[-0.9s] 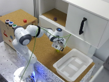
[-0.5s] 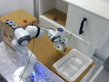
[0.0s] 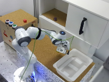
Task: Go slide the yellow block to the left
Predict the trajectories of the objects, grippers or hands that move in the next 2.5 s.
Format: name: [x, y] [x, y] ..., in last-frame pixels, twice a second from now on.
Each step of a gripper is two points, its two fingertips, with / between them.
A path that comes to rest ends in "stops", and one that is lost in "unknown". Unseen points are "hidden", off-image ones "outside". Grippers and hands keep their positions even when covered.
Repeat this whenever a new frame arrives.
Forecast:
yellow block: [58, 50] [58, 50] hidden hidden [54, 49] [52, 48]
gripper: [65, 50]/[59, 48] [63, 51]/[61, 50] [62, 51]/[62, 51] [60, 50]/[60, 50] [57, 48]/[57, 48] [54, 46]/[54, 46]

